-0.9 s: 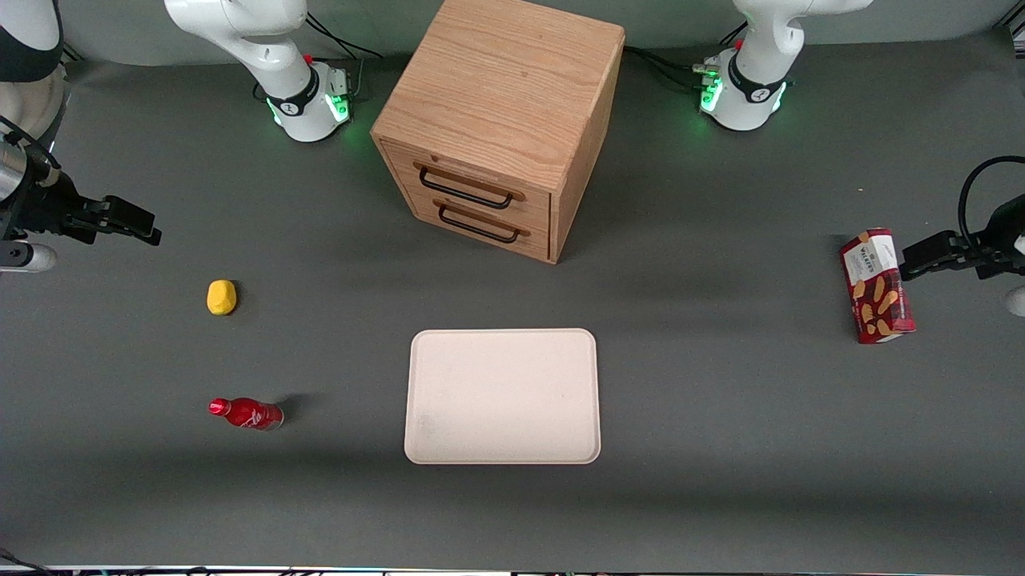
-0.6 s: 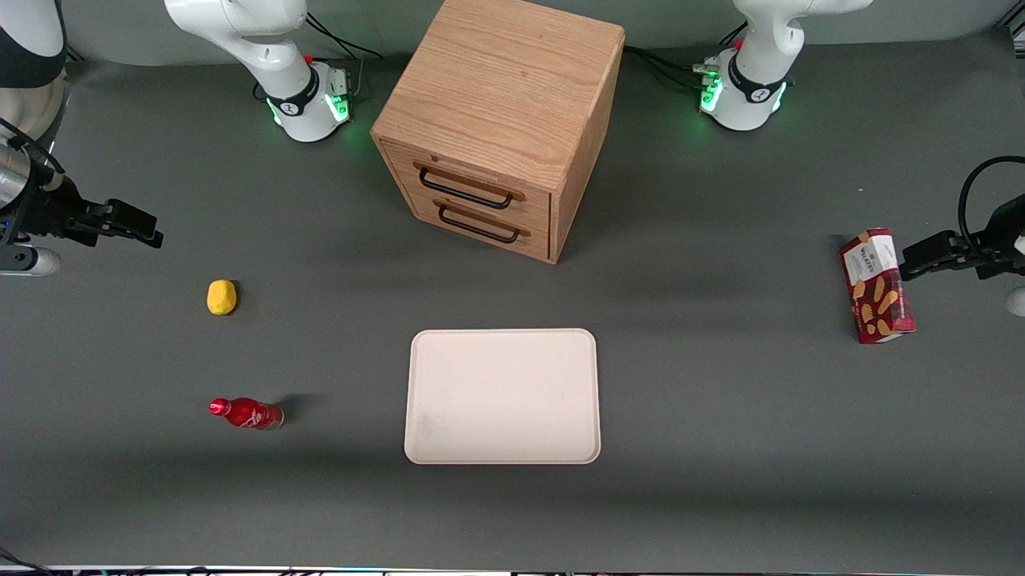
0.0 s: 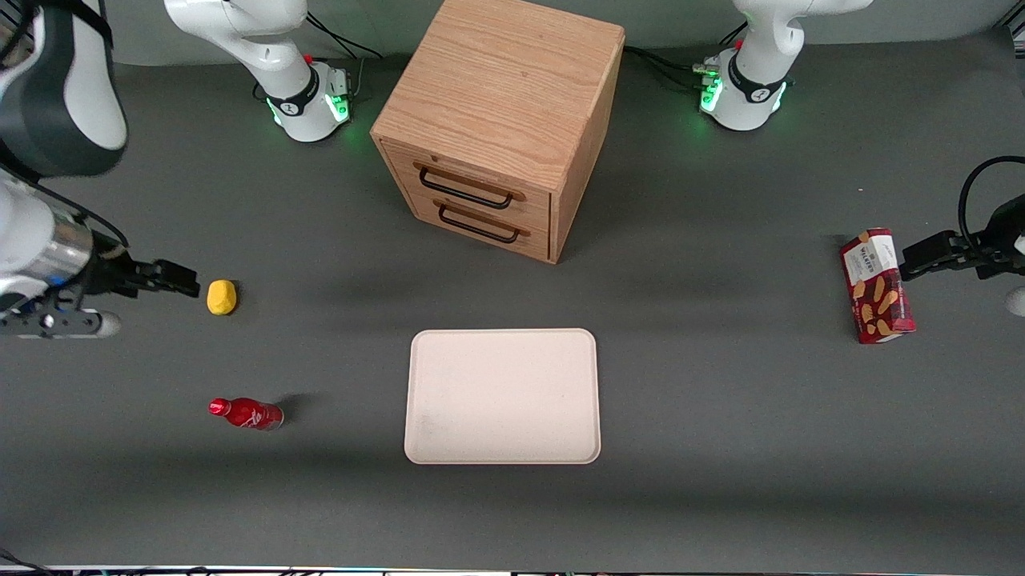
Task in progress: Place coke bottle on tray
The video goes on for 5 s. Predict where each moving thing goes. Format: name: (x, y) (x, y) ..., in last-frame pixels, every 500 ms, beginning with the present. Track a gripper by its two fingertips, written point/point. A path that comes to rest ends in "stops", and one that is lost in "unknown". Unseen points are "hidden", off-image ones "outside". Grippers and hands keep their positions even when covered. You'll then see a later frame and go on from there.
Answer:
red coke bottle: (248, 413) (248, 413) (248, 413) (248, 413) (248, 413) (248, 413) (245, 410) (230, 397) (215, 384) (274, 362) (370, 383)
gripper: (139, 292)/(196, 292) (171, 344)/(224, 336) (192, 376)/(242, 366) (196, 396)/(244, 384) (205, 409)/(252, 396) (211, 412)/(248, 402) (221, 412)/(240, 406) (202, 410)/(223, 404) (179, 383)/(202, 375) (235, 355)/(259, 348) (350, 364)/(374, 360)

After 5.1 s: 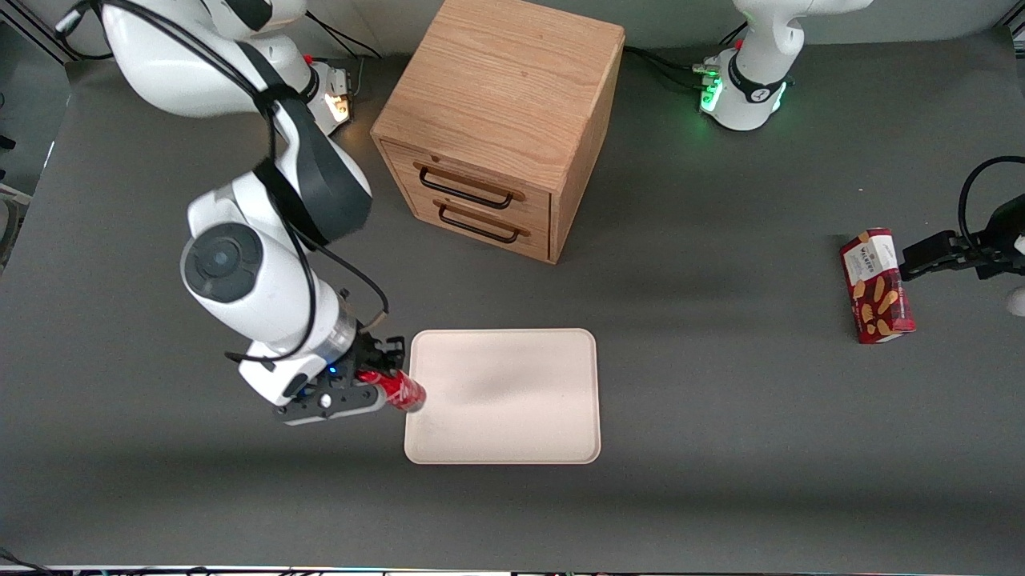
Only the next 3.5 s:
red coke bottle: (396, 389) (431, 418) stops
gripper: (370, 379)/(393, 375) (412, 408)/(433, 404) (409, 414)/(429, 409) (403, 415)/(430, 409) (385, 420)/(435, 409) (335, 402)/(390, 394) (212, 326)/(267, 327) (111, 226)/(167, 226)

